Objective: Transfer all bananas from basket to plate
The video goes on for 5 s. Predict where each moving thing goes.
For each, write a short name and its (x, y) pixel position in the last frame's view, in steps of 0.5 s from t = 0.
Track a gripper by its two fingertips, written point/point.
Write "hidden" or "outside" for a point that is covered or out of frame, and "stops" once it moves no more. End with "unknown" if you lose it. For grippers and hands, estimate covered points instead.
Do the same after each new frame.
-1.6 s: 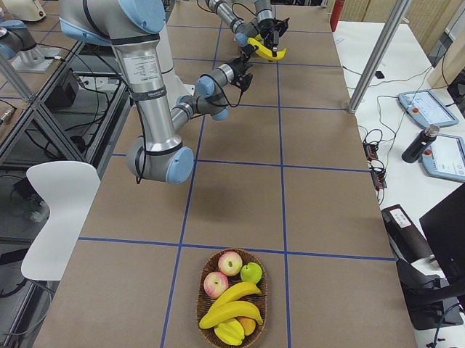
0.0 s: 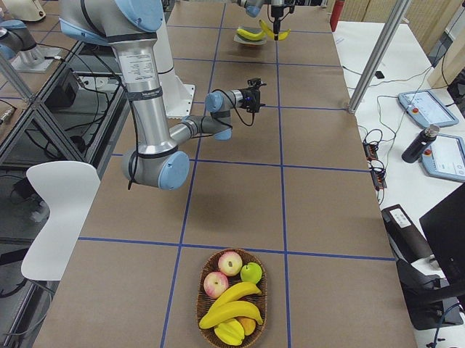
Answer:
yellow banana: (273, 34) (269, 31) (264, 27) (259, 25) (254, 28) (249, 30) (248, 32) (248, 33) stops
robot's left gripper: (277, 40)/(276, 41) (284, 34)/(282, 37) (278, 29)/(276, 32) (262, 29)/(260, 32) (254, 30)/(252, 33) (252, 33)/(250, 37) (250, 37)/(249, 41) (251, 38)/(249, 41) (251, 39)/(250, 42) (253, 37)/(250, 43) (254, 35)/(250, 42)

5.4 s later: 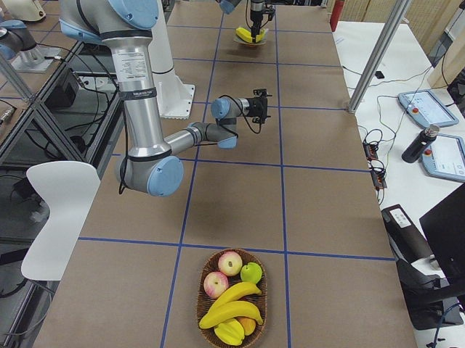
robot's right gripper: (271, 96)/(270, 115) (288, 121)/(288, 141) (301, 170)/(301, 194) (281, 225)/(281, 252) (259, 257)/(262, 286) (247, 276)/(250, 306) (247, 291)/(247, 321) (250, 293)/(250, 321) (254, 294)/(254, 320) (250, 296)/(251, 319) (248, 298)/(248, 319)

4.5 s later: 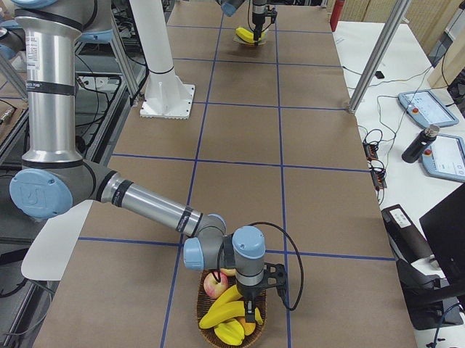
yellow banana: (231, 312) (232, 312) (232, 312) (232, 312) (243, 291) (261, 243) (280, 187) (285, 148) (285, 114) (278, 95) (270, 81)
robot's left gripper: (259, 39)/(257, 46) (259, 39)/(257, 46) (259, 39)/(257, 46) (259, 39)/(257, 46) (260, 39)/(257, 46) (262, 41)/(260, 48) (269, 47)/(268, 54) (275, 53)/(275, 59) (276, 63)/(276, 67) (270, 69)/(269, 69) (263, 69)/(260, 65)
robot's right gripper: (250, 296)/(250, 319) (247, 298)/(248, 319) (247, 303)/(248, 314) (249, 302)/(251, 314) (258, 283)/(261, 295) (281, 232)/(282, 244) (290, 180)/(289, 191) (301, 132)/(299, 141) (300, 105)/(298, 113) (294, 90)/(292, 98) (286, 79)/(283, 86)

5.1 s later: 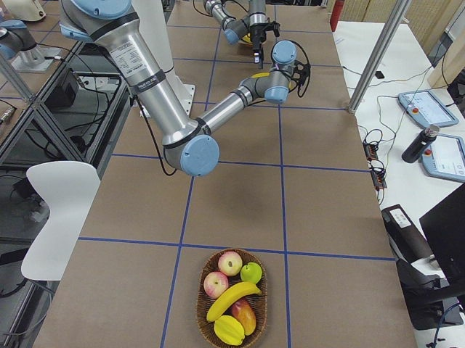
yellow banana: (269, 78) (263, 75) (257, 71) (254, 69) (252, 68) (255, 67) (259, 64) (271, 48) (275, 37) (276, 29) (276, 22)
robot's left gripper: (261, 69)/(258, 64) (258, 70)/(253, 63) (253, 73)/(248, 66) (253, 73)/(249, 67) (253, 75)/(249, 70) (251, 76)/(249, 73) (261, 70)/(259, 68) (273, 51)/(271, 50) (272, 45)/(270, 46) (278, 40)/(276, 42) (279, 26)/(276, 30)
robot's right gripper: (284, 77)/(281, 85) (276, 71)/(274, 79) (273, 68)/(270, 76) (269, 66)/(267, 74) (267, 64)/(265, 73) (268, 60)/(264, 76) (271, 66)/(266, 85) (278, 85)/(273, 105) (282, 93)/(277, 113) stops

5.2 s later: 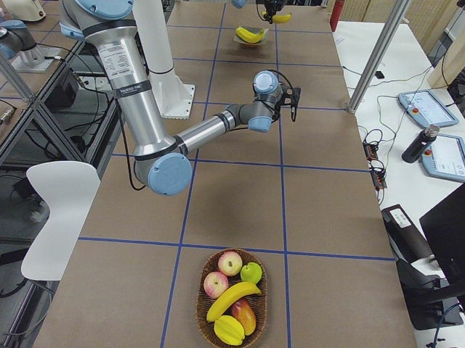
yellow banana: (277, 18) (269, 21) (262, 23) (259, 27) (256, 31) stops
robot's left gripper: (275, 20)/(272, 24) (267, 18)/(264, 22) (258, 22)/(255, 26) (254, 22)/(251, 26) (254, 23)/(250, 28) (257, 21)/(249, 31) (261, 21)/(251, 30) (262, 25)/(254, 34) (263, 29)/(257, 37) stops
robot's right gripper: (283, 95)/(279, 114) (280, 95)/(277, 114) (280, 94)/(276, 112) (280, 93)/(276, 112) (279, 90)/(275, 109) (279, 87)/(275, 106) (280, 92)/(276, 112) (280, 127)/(276, 148) (278, 191)/(277, 215) (265, 242)/(266, 270) (253, 263)/(255, 293)

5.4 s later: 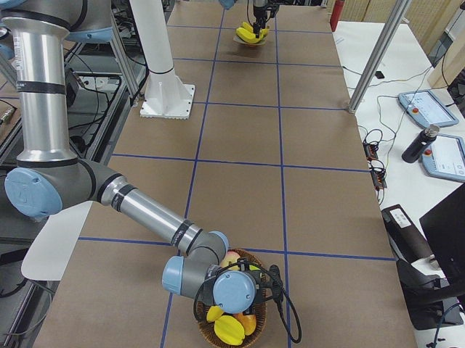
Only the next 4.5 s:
yellow banana: (232, 297) hidden hidden (232, 296) (233, 292) (239, 284) (245, 273) (266, 219) (276, 184) (286, 150)
robot's left gripper: (264, 30)/(258, 39) (264, 30)/(258, 39) (264, 30)/(258, 39) (264, 30)/(258, 39) (264, 30)/(258, 39) (264, 30)/(258, 39) (264, 31)/(258, 39) (270, 34)/(265, 42) (275, 44)/(272, 51) (274, 48)/(271, 54)
robot's right gripper: (247, 269)/(250, 299) (242, 275)/(248, 304) (237, 274)/(243, 299) (236, 274)/(242, 297) (236, 276)/(240, 291) (244, 273)/(248, 286) (264, 252)/(268, 266) (287, 201)/(286, 215) (304, 159)/(301, 171) (305, 135)/(303, 146)

